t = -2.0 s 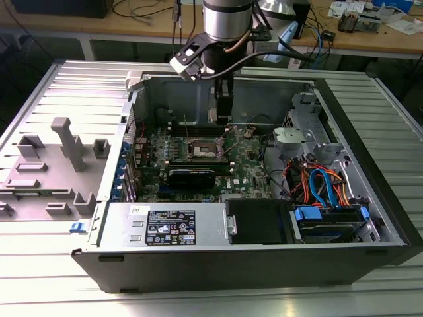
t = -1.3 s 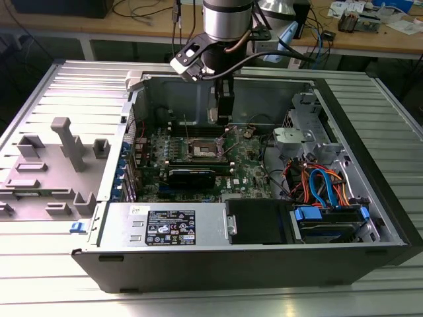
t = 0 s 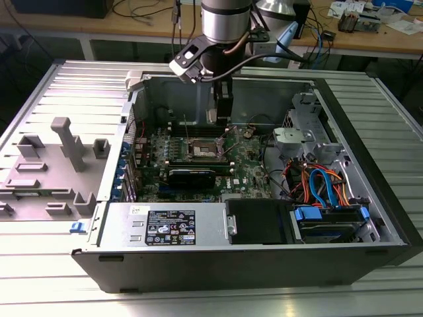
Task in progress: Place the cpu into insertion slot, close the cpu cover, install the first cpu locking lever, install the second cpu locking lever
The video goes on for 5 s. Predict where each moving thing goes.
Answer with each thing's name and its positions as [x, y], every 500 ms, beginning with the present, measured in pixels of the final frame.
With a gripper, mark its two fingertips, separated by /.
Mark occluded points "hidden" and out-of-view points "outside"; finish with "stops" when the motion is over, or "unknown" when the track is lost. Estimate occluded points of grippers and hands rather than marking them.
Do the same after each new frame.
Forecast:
silver CPU chip: [219, 117] [218, 119] [216, 121] [215, 122] [214, 122] [214, 123] [212, 126] [211, 129] [209, 132] [208, 135] [208, 136]
gripper: [221, 125]/[219, 111] [220, 128]/[219, 114] [218, 129]/[217, 115] [216, 130]/[215, 116] [216, 131]/[215, 117] [216, 131]/[215, 117] [216, 131]/[215, 118] [216, 134]/[214, 121] [211, 140]/[210, 127] [210, 143]/[209, 130] [209, 146]/[209, 133]

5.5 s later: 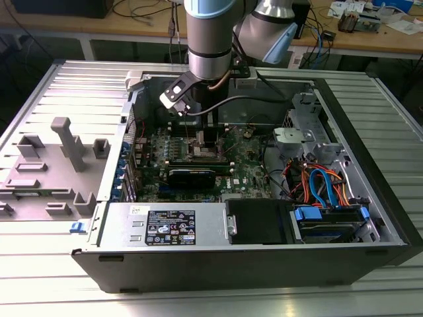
silver CPU chip: [208, 138] [208, 138] [208, 139] [208, 141] [207, 143] [206, 144] [206, 146] stops
gripper: [209, 146]/[209, 133] [209, 146]/[209, 133] [210, 147]/[209, 133] [209, 149]/[209, 136] [208, 151]/[208, 138] [208, 152]/[207, 138] [207, 153]/[206, 139] stops

